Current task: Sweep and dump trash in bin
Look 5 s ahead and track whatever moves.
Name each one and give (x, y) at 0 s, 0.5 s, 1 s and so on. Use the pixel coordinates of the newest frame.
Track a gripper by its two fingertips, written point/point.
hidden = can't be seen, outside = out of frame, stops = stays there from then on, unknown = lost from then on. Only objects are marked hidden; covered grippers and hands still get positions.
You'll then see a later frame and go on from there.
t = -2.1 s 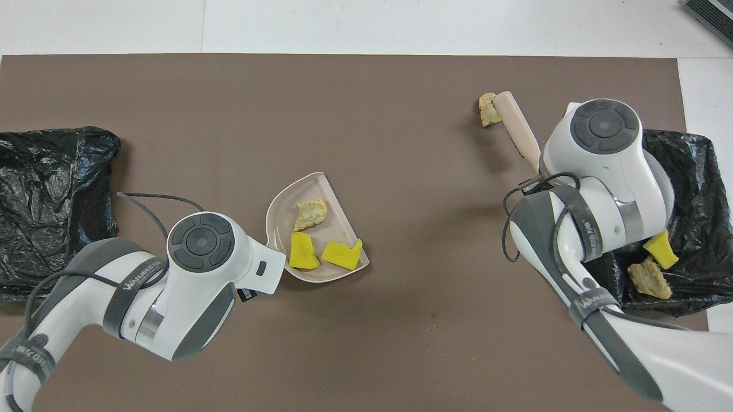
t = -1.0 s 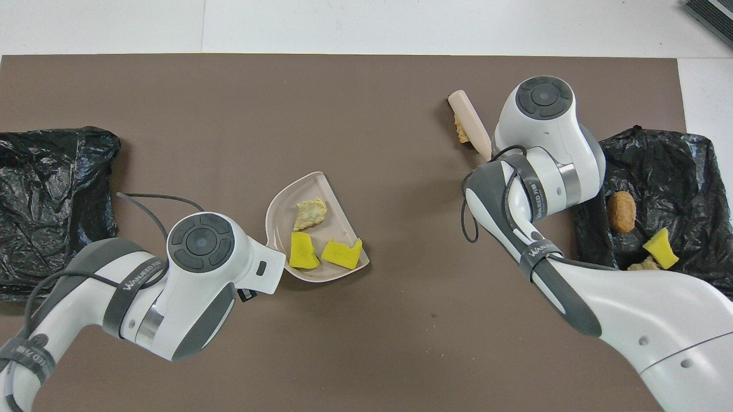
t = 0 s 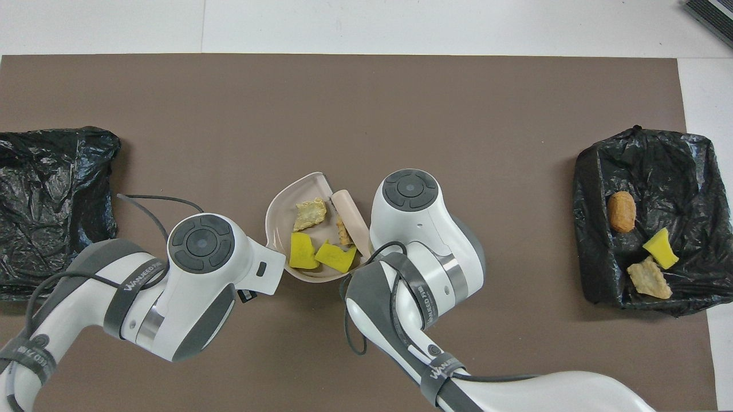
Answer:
beige dustpan: (308, 233) (306, 230) (267, 194) (192, 175) (83, 178) (31, 199) (0, 212) hidden hidden hidden (0, 166)
beige hand brush: (368, 251) (354, 260) (381, 281) (371, 314) (349, 330) stops
crusty bread piece: (346, 232) (324, 235) (289, 192) (217, 172) (125, 169) hidden hidden (45, 213) stops
pale bread piece: (310, 214) (294, 209) (251, 175) (173, 159) (78, 159) hidden hidden (15, 185) (41, 185) (47, 185) (47, 185)
yellow sponge piece: (302, 251) (293, 240) (257, 207) (183, 193) (88, 193) hidden hidden hidden hidden (5, 228) (6, 228)
yellow sponge piece: (336, 256) (317, 259) (285, 220) (214, 201) (121, 201) hidden hidden hidden hidden (26, 254) (42, 236)
robot's left gripper: (241, 273)/(235, 260) (240, 270)/(234, 257) (213, 244)/(203, 232) (140, 236)/(128, 225) outside outside outside outside outside outside outside
robot's right gripper: (391, 279)/(381, 284) (381, 292)/(371, 298) (412, 317)/(399, 322) (379, 358)/(365, 360) (363, 363)/(349, 364) (380, 357)/(334, 359) (435, 323)/(381, 331) (522, 272)/(468, 289) (627, 225)/(568, 243) (685, 196)/(621, 205) (690, 201)/(627, 195)

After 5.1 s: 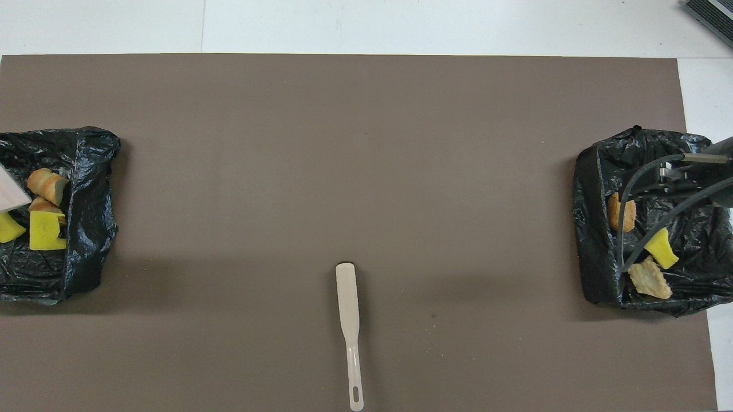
beige dustpan: (0, 166) (6, 155) (153, 145) (258, 145) (333, 151) (345, 163) (354, 172) stops
robot's left gripper: outside outside (99, 210)/(81, 201) (231, 211)/(215, 204) (325, 214)/(310, 211) (344, 226)/(329, 223) (352, 228)/(337, 227) (362, 227)/(326, 224) (325, 210)/(279, 211) (253, 210)/(203, 207) (161, 209)/(108, 203)
robot's right gripper: (687, 202)/(625, 195) (679, 202)/(617, 195) (680, 191)/(618, 184) (679, 181)/(617, 174) stops

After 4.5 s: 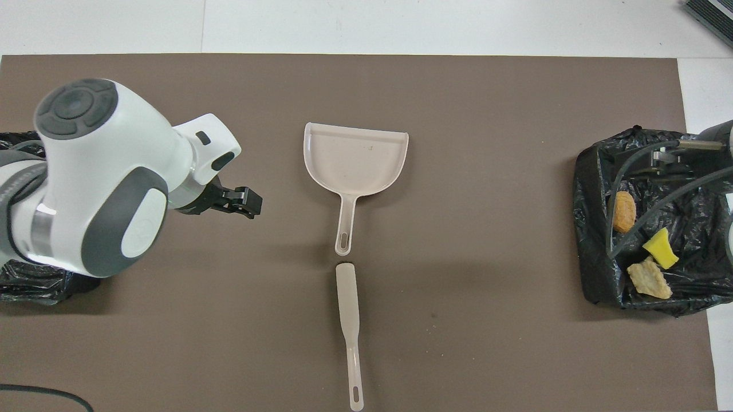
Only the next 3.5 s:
robot's left gripper: (248, 210)/(198, 206) (156, 209)/(104, 204) (90, 225)/(28, 221) (62, 249)/outside (65, 249)/outside (62, 228)/outside (61, 220)/outside (63, 220)/outside

